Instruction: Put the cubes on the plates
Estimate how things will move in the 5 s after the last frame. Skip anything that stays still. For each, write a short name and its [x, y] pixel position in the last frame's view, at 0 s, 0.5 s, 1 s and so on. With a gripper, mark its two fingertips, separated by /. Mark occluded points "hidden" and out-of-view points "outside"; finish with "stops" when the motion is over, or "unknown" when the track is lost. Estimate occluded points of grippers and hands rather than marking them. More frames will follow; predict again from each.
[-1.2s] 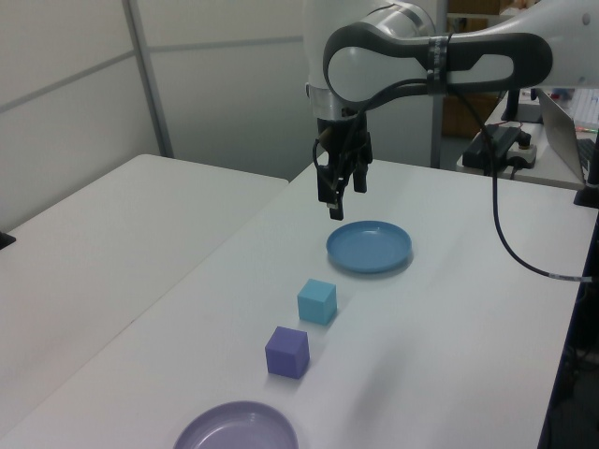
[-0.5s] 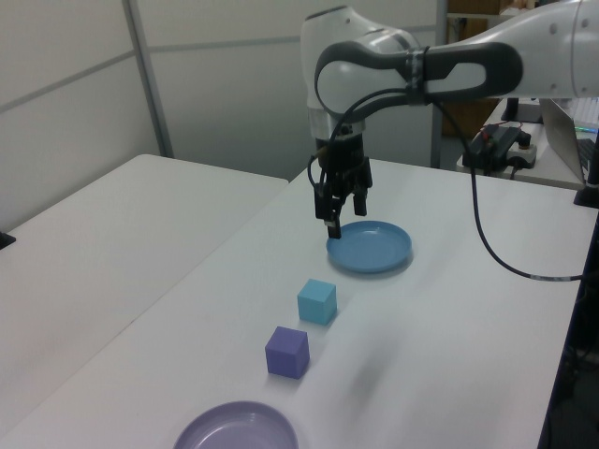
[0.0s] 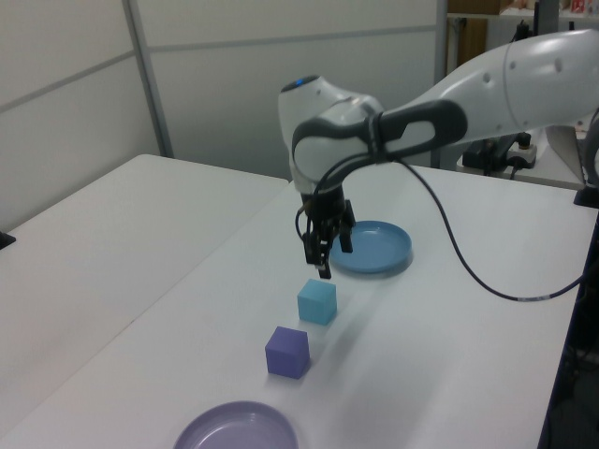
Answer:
light blue cube: [317, 302] [317, 302] [317, 302] [317, 300] [334, 262] [363, 221] [366, 232] [361, 239] [361, 239] [361, 239] hidden
gripper: [348, 252]/[327, 276] [340, 270]/[322, 296] [338, 283]/[319, 309] [336, 291]/[316, 313] [334, 255]/[316, 267] [387, 218]/[369, 227] [384, 221]/[358, 234] [356, 222]/[328, 238] [310, 281]/[288, 308] [301, 320]/[283, 352] [303, 337]/[286, 369]

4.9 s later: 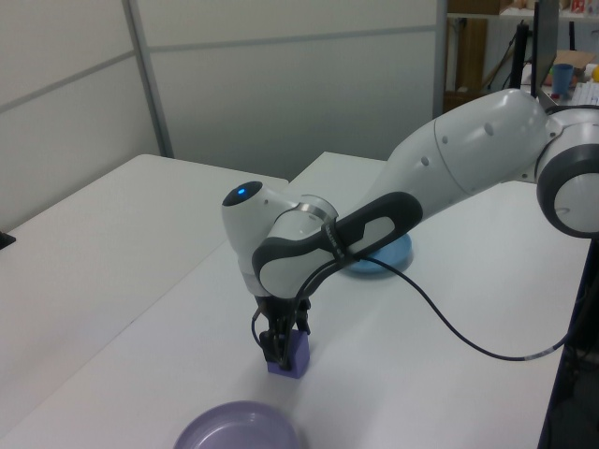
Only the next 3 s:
purple cube: [287, 353] [276, 357] [252, 400] [241, 435] [241, 440] stops
gripper: [305, 334]/[287, 368] [291, 341]/[276, 362] [261, 390]/[243, 417] [248, 417]/outside [254, 361]/[228, 406] [315, 240]/[285, 273] [349, 208]/[320, 232]

